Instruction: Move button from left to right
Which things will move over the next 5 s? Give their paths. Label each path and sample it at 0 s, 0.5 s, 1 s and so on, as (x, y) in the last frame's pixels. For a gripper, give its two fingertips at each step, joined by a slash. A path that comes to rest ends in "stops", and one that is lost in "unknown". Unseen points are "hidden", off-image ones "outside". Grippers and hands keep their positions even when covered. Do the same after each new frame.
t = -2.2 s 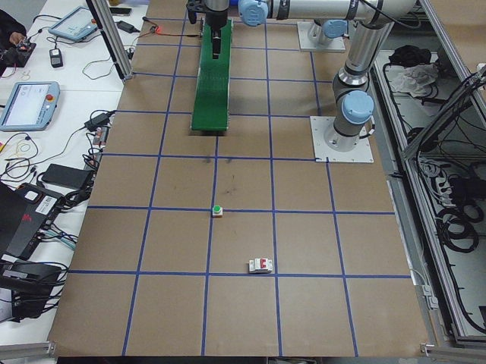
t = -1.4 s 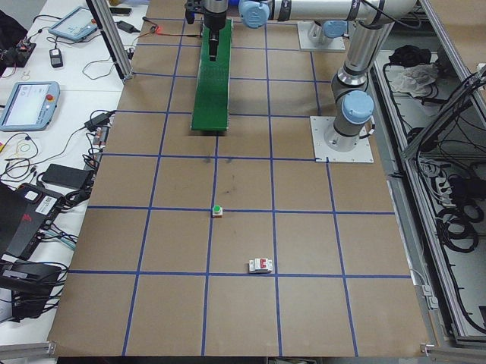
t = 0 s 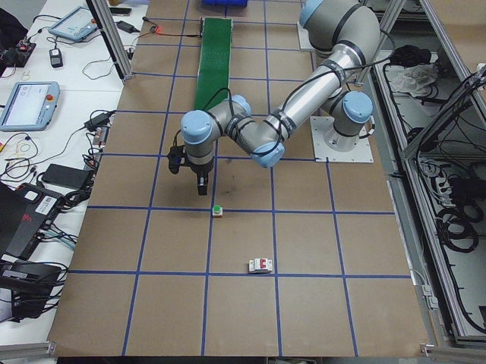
green push button with white base: (217, 211) (217, 211) (217, 211) (217, 211) (215, 205) (208, 184) (201, 164) (197, 144) (201, 125) (205, 109) (207, 111)
robot's left gripper: (204, 187)/(204, 165) (206, 215)/(208, 193) (211, 221)/(212, 201) (216, 216)/(217, 207) (218, 214)/(218, 214) (217, 209)/(217, 209) (207, 179)/(207, 179) (197, 137)/(197, 137) (199, 113)/(199, 113) (207, 110)/(207, 110) (209, 112)/(209, 112)

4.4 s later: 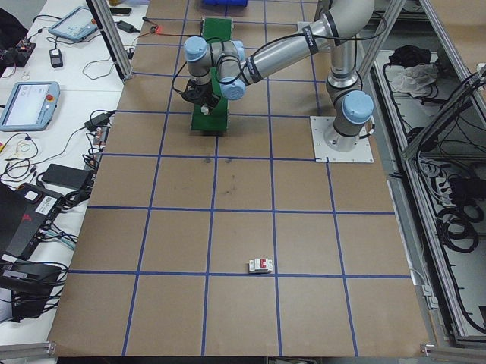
green push button with white base: (205, 108) (207, 111) (208, 109) (209, 104) (210, 99) (211, 92) (211, 85) (212, 79) (213, 73) (213, 67) (213, 61)
robot's left gripper: (207, 110)/(207, 110) (209, 111)/(209, 111) (219, 113)/(201, 108) (219, 112)/(201, 106) (213, 104)/(194, 98) (209, 94)/(192, 84) (205, 88)/(196, 72) (204, 78)/(202, 61) (207, 68)/(207, 51) (217, 61)/(217, 45) (218, 64)/(218, 48)
robot's right gripper: outside outside outside outside outside outside outside (215, 2)/outside (209, 13)/(214, 6) (209, 20)/(217, 14) (209, 22)/(217, 16)

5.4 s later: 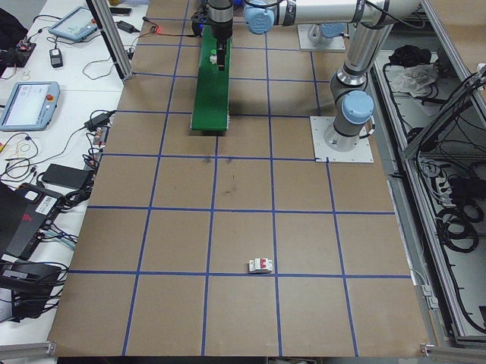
green push button with white base: (214, 57) (214, 51) (215, 46) (215, 41) (215, 37) hidden hidden hidden hidden hidden hidden
robot's right gripper: (209, 25)/(217, 19) (207, 29)/(215, 24) (206, 31)/(214, 27) (207, 35)/(215, 30) (212, 39)/(217, 34) (219, 36)/(219, 36) (216, 24)/(216, 24) outside outside outside outside

